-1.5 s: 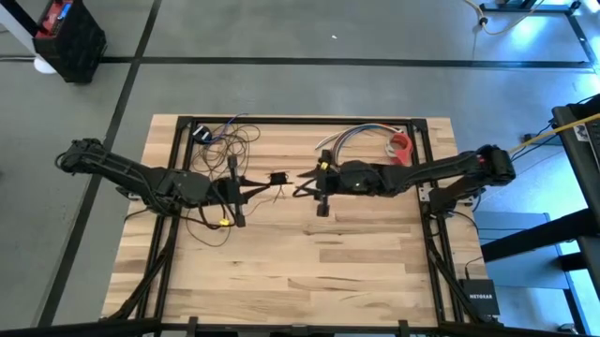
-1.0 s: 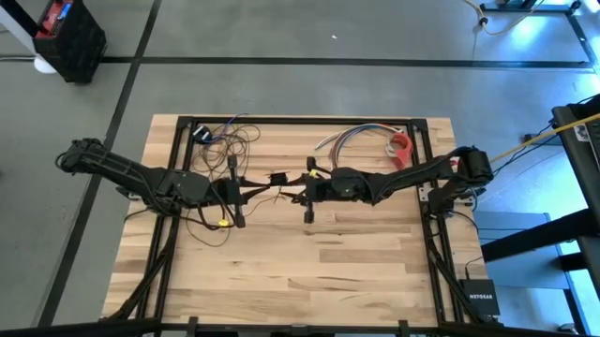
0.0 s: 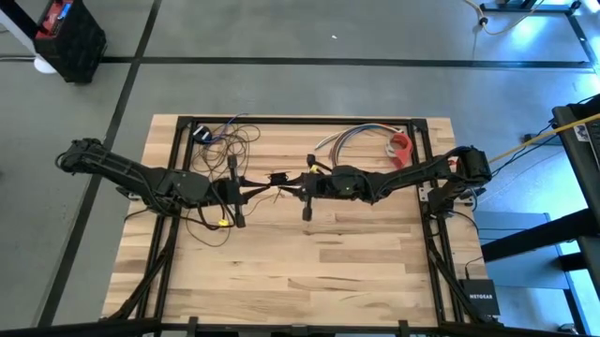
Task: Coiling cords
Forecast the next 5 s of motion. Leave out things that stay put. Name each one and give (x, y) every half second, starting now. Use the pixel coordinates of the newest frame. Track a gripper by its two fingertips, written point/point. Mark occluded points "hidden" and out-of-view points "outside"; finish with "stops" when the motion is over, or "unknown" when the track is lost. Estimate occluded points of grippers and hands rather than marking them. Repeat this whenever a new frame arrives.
black power adapter: (278, 178) (277, 178) (276, 179) (274, 179) (262, 227) stops
thin black cord: (230, 195) (230, 195) (230, 195) (230, 195) (231, 196) (233, 196) (241, 199) stops
robot's left gripper: (269, 185)/(269, 185) (269, 185)/(269, 185) (269, 185)/(269, 185) (270, 184)/(270, 184) (270, 184)/(270, 184) (269, 186)/(269, 186) (273, 180)/(274, 188) (272, 177)/(275, 189) (267, 216)/(269, 227) stops
robot's right gripper: (279, 187)/(279, 185) (277, 189)/(278, 184) (274, 188)/(274, 188) (279, 189)/(279, 189) (278, 193)/(278, 193) (286, 188)/(288, 181) (303, 210)/(305, 197) (301, 218)/(302, 205) (306, 230)/(305, 217) (306, 237)/(304, 224) (292, 259)/(286, 246)

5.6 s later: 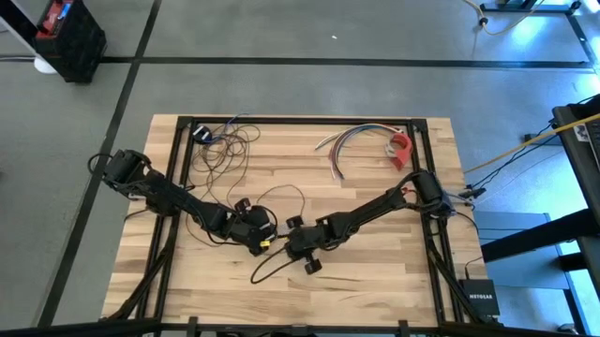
robot's left gripper: (266, 220)/(270, 229) (265, 224)/(268, 234) (271, 223)/(273, 234) (272, 223)/(274, 234) (271, 210)/(270, 221) (271, 206)/(266, 213) (270, 210)/(267, 213) (270, 210)/(267, 214) (270, 211)/(267, 214) (265, 204)/(263, 207) (262, 202)/(259, 205)
robot's right gripper: (289, 251)/(289, 249) (298, 209)/(298, 208) (276, 205)/(275, 205) (270, 201)/(270, 200) (270, 203)/(270, 202) stops

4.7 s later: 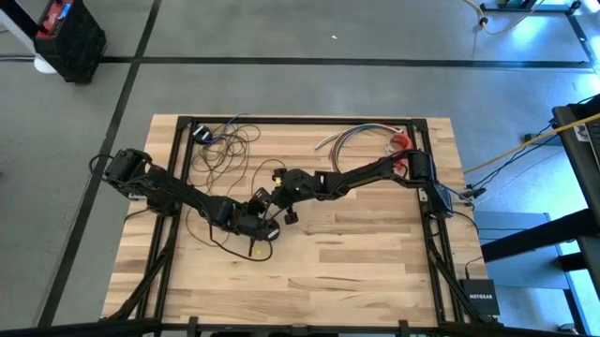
robot's left gripper: (265, 203)/(262, 206) (263, 201)/(260, 204) (261, 202)/(261, 206) (264, 198)/(264, 203) (264, 202)/(264, 203) (255, 205)/(255, 205) (250, 213)/(250, 213) (254, 238)/(254, 238) (274, 243)/(274, 244) (276, 239)/(276, 239) (275, 239)/(275, 239)
robot's right gripper: (266, 202)/(266, 201) (266, 205)/(266, 204) (266, 205)/(266, 204) (267, 204)/(266, 203) (266, 204)/(266, 203) (287, 216)/(286, 211) (267, 228)/(266, 223) (267, 225)/(266, 220) (267, 224)/(267, 219) (268, 224)/(267, 219) (280, 227)/(278, 216)

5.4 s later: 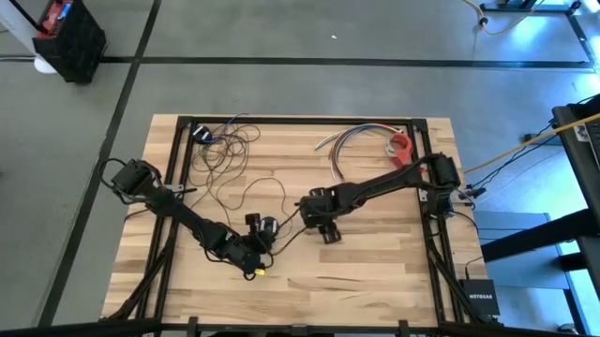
robot's left gripper: (275, 239)/(275, 239) (276, 238)/(276, 238) (276, 238)/(276, 239) (276, 234)/(277, 242) (267, 222)/(269, 228) (269, 225)/(271, 231) (274, 227)/(274, 234) (274, 227)/(275, 234) (273, 223)/(274, 230) (260, 205)/(260, 212) (267, 204)/(265, 209)
robot's right gripper: (319, 228)/(315, 216) (294, 236)/(289, 225) (288, 228)/(287, 227) (289, 226)/(289, 226) (298, 223)/(298, 222) (287, 195)/(287, 195) (270, 194)/(270, 194) (262, 202)/(262, 201) stops

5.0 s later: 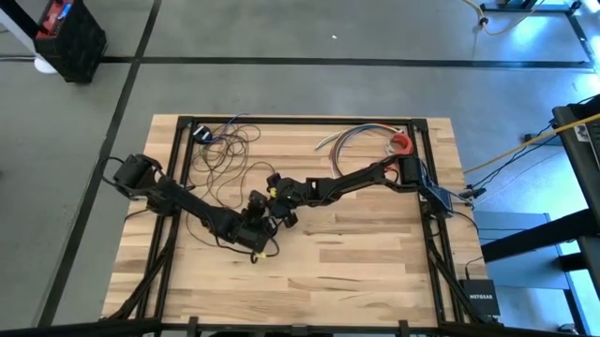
robot's left gripper: (267, 204)/(265, 209) (268, 205)/(268, 207) (267, 206)/(267, 206) (259, 206)/(259, 207) (254, 212)/(254, 212) (261, 226)/(261, 226) (262, 215)/(262, 215) (266, 219)/(266, 219) (267, 217)/(269, 229) (264, 217)/(265, 228) (266, 219)/(266, 224)
robot's right gripper: (264, 203)/(264, 203) (264, 205)/(264, 204) (266, 199)/(266, 199) (280, 216)/(277, 208) (281, 225)/(278, 217) (299, 224)/(298, 217) stops

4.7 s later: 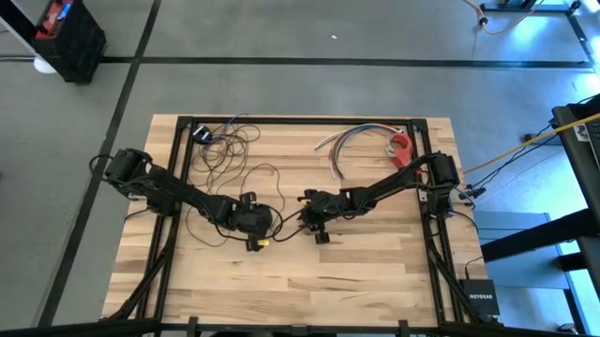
black power adapter: hidden hidden hidden hidden hidden hidden hidden (276, 214) (290, 197) (296, 173) (296, 171)
robot's left gripper: (264, 216)/(265, 227) (266, 219)/(267, 224) (266, 215)/(266, 215) (265, 211)/(265, 211) (265, 212)/(265, 212) (264, 212)/(264, 212) (260, 213)/(260, 213) (273, 210)/(273, 210) (284, 197)/(284, 197) (289, 172)/(289, 172) (287, 152)/(287, 152)
robot's right gripper: (299, 227)/(298, 220) (299, 226)/(298, 220) (297, 223)/(295, 216) (287, 212)/(286, 204) (283, 218)/(281, 208) (282, 206)/(282, 206) (305, 202)/(305, 202) (302, 210)/(302, 210) (288, 211)/(288, 211) (286, 190)/(286, 190) (286, 177)/(286, 177)

